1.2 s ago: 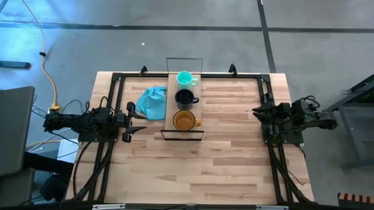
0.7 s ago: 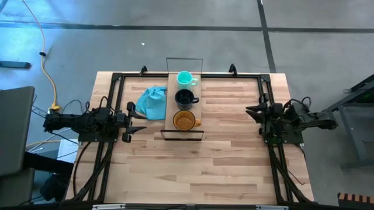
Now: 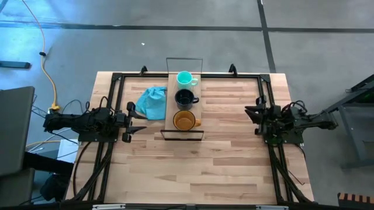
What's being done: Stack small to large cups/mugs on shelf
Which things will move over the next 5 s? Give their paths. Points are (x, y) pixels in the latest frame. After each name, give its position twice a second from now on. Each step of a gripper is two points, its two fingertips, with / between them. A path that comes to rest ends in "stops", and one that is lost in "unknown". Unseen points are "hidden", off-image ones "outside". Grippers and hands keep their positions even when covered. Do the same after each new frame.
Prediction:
robot's right gripper: (245, 110)/(245, 108) (237, 115)/(237, 113) (236, 124)/(235, 122) stops

